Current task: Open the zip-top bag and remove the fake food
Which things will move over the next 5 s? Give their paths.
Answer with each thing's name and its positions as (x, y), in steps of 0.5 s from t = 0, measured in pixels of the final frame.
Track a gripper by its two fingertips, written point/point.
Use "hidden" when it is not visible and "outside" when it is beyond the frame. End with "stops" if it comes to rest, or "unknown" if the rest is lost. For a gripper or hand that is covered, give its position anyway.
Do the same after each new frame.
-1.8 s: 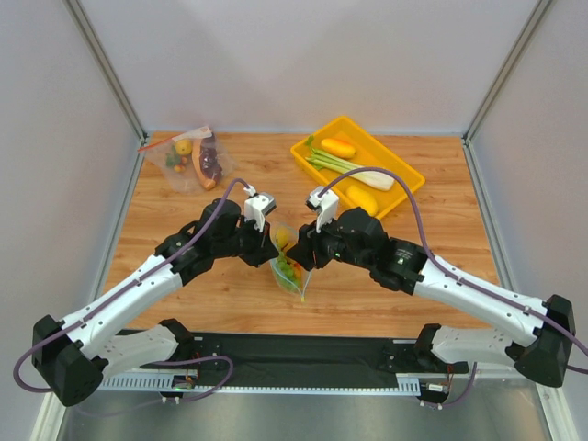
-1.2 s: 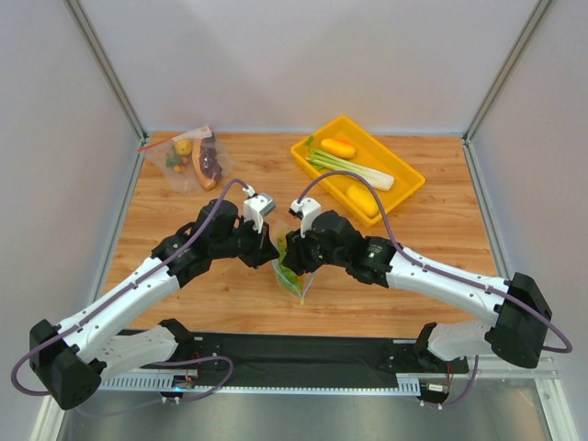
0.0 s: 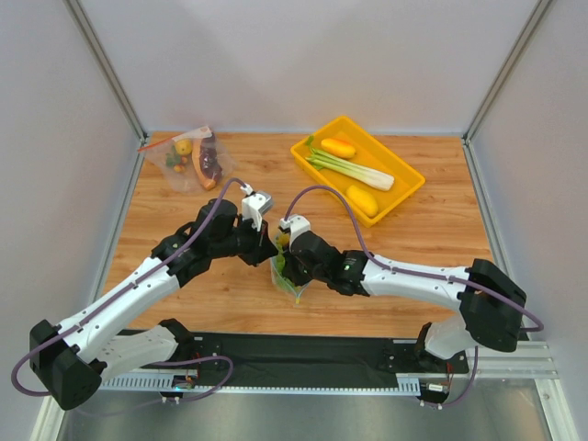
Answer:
green fake grapes: (288, 270) (296, 258) (294, 246) (299, 233) (365, 194) (385, 186) (387, 183) (391, 191) (392, 194) hidden (392, 194)
tan fake ginger root: hidden (294, 277) (298, 277) (299, 276) (298, 276) (294, 274) (292, 273) (291, 273) (287, 271) stops
red-orange fake mango: hidden (301, 284) (305, 288) (307, 287) (308, 285) (306, 285) (302, 285) (301, 285) (293, 279) (288, 277) (288, 277)
yellow fake lemon: (283, 243) (284, 251) (288, 260) (289, 260) (289, 257) (288, 254) (285, 253) (285, 253) (279, 250) stops
robot's right gripper: (286, 271)/(286, 271) (298, 263)/(299, 263) (298, 243)/(298, 243) (296, 231)/(297, 231) (364, 187)/(365, 187) (389, 181)/(390, 181) (391, 178)/(392, 178) (390, 183)/(405, 186) (393, 165)/(422, 171) (318, 205)/(340, 195) (275, 262)/(284, 248)

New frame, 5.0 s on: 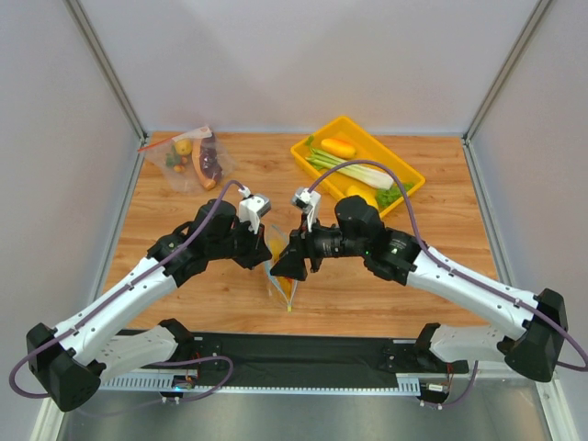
clear zip-top bag with blue seal: (282, 266) (285, 268) (284, 267) (284, 267) (285, 268) (284, 273) (280, 276) (278, 277) (281, 278) (280, 278) (263, 286)
tan fake ginger root: (284, 271) (285, 276) (284, 283) (284, 284) (285, 285) (284, 289) (280, 290) (277, 290) (277, 291) (277, 291) (260, 296)
red-orange fake mango: (288, 277) hidden hidden hidden hidden (267, 276) (264, 278) (261, 279) hidden hidden (253, 278)
yellow fake lemon: (276, 249) (276, 250) (269, 263) (270, 266) (274, 266) (275, 266) hidden hidden hidden hidden hidden
robot's right gripper: (271, 270)/(279, 256) (268, 278)/(279, 270) (285, 270)/(298, 266) (282, 262)/(294, 260) (281, 271)/(296, 268) (277, 283)/(296, 277) (272, 286)/(292, 281) (270, 287)/(293, 282) (276, 284)/(293, 281) (271, 288)/(289, 285) (259, 293)/(272, 293)

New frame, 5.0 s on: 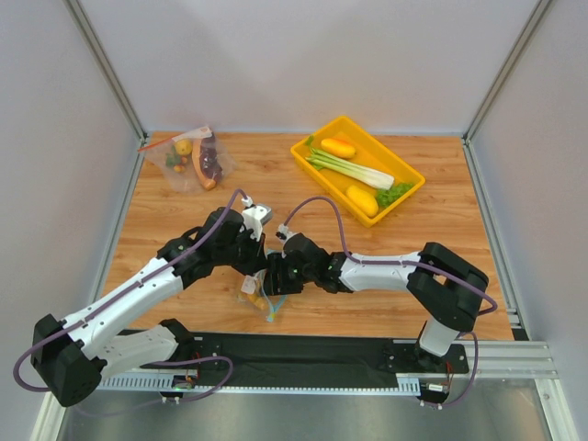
clear zip-top bag with blue seal: (263, 287) (261, 286) (271, 281) (273, 279) (274, 279) (277, 279) stops
tan fake ginger root: (259, 296) (256, 295) (265, 292) (268, 289) (269, 289) (273, 289) (275, 289) (279, 289) (282, 288) (289, 288) (287, 290)
red-orange fake mango: (253, 278) (251, 277) hidden hidden hidden hidden hidden hidden (264, 271) (266, 271) (269, 273)
robot's left gripper: (269, 265)/(269, 265) (274, 262)/(274, 262) (260, 249)/(281, 263) (247, 267)/(268, 276) (258, 272)/(267, 276) (264, 275)/(264, 275) (249, 279)/(272, 286) (265, 286)/(266, 286) (267, 288)/(267, 288) (273, 290)/(273, 290) (273, 289)/(273, 289)
robot's right gripper: (258, 293)/(270, 293) (263, 288)/(263, 288) (269, 283)/(270, 283) (274, 280)/(274, 280) (276, 281)/(276, 281) (277, 282)/(278, 282) (277, 283)/(278, 282) (277, 282)/(278, 282) (276, 285)/(295, 282) (275, 289)/(296, 286) (271, 299)/(292, 294)

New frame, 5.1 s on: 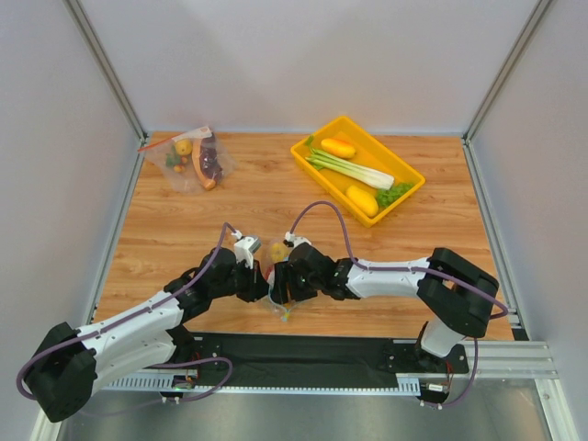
clear zip-top bag with blue seal: (279, 277) (285, 271) (287, 266) (284, 260) (288, 263) (287, 256) (280, 236) (276, 237) stops
tan fake ginger root: (287, 290) (290, 283) (293, 280) (291, 284) (293, 298) (293, 310) (304, 253) (343, 190) (382, 183) (386, 183) (390, 184)
red-orange fake mango: (270, 274) (278, 278) (282, 274) (280, 262) (286, 262) (282, 258) (269, 251) (264, 250) (263, 253) stops
yellow fake lemon: (278, 252) (279, 246) (283, 242) (290, 234) (296, 248) (304, 242) (263, 225) (257, 223) stops
robot's left gripper: (273, 289)/(273, 289) (273, 288)/(273, 288) (270, 281)/(270, 281) (270, 262)/(270, 262) (278, 255)/(278, 255) (271, 250)/(271, 250) (265, 248)/(265, 248) (258, 251)/(258, 251) stops
robot's right gripper: (272, 299)/(289, 295) (277, 283)/(296, 279) (279, 279)/(297, 276) (280, 291)/(295, 287) (282, 307)/(295, 303) (287, 328)/(296, 323) (294, 265)/(304, 259) (333, 184)/(349, 186) (371, 182)/(389, 186) (380, 190)/(399, 193) (379, 180)/(406, 184)

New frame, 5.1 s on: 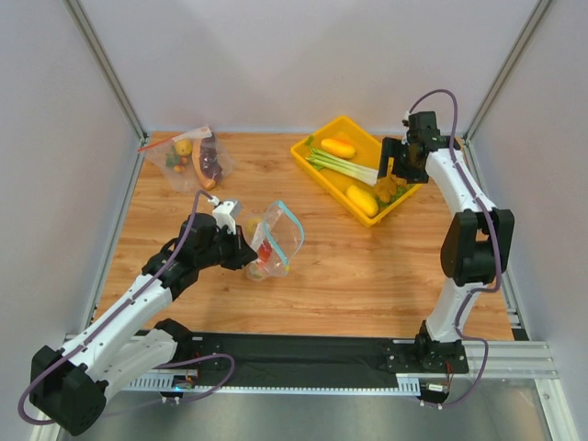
clear zip-top bag with blue seal: (274, 241) (277, 243) (280, 249) (284, 257) (283, 265) (281, 266) (279, 266) (278, 266) (276, 266) (277, 268) (282, 269)
red-orange fake mango: (263, 255) (265, 256) (269, 263) (273, 270) (274, 275) (274, 276) (274, 277) (275, 277) (275, 277) (275, 276) (275, 267)
yellow fake lemon: (254, 226) (258, 229) (265, 236) (273, 244) (272, 244) (270, 243) (268, 242) (266, 242) hidden hidden hidden
robot's left gripper: (256, 255)/(256, 255) (259, 257)/(259, 257) (265, 262)/(265, 262) (267, 268)/(267, 268) (266, 276)/(266, 276) (266, 275)/(266, 275) (267, 275)/(267, 275) (268, 276)/(268, 276) (266, 280)/(266, 280) stops
robot's right gripper: (381, 177)/(408, 181) (345, 190)/(361, 190) (289, 240)/(296, 238) (288, 251)/(294, 250) (282, 269)/(289, 267) (275, 271)/(284, 269) (268, 270)/(283, 267) (261, 267)/(279, 262) (264, 269)/(278, 263) (275, 263)/(290, 258) (271, 255)/(284, 253)

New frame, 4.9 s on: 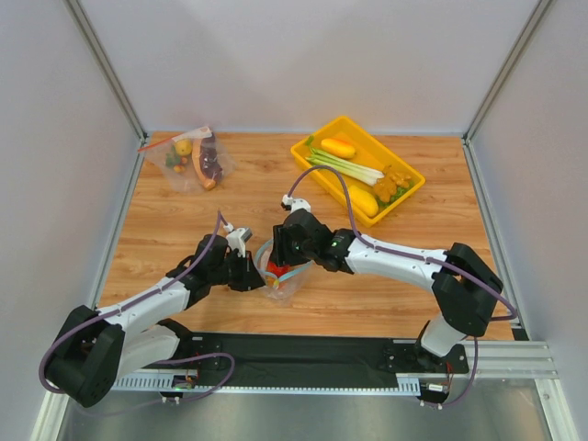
red-orange fake mango: (277, 271) (269, 256) (272, 249) (302, 231) (345, 196) (362, 172) (366, 160) (362, 168) (351, 175) (338, 178) (338, 178)
robot's right gripper: (273, 257)/(285, 255) (266, 241)/(278, 240) (273, 238)/(285, 237) (302, 218)/(315, 218) (354, 177)/(366, 180) (369, 153)/(380, 157) (370, 144)/(381, 148) (358, 155)/(378, 162) (368, 151)/(393, 159) (348, 165)/(370, 166) (279, 237)/(287, 233)

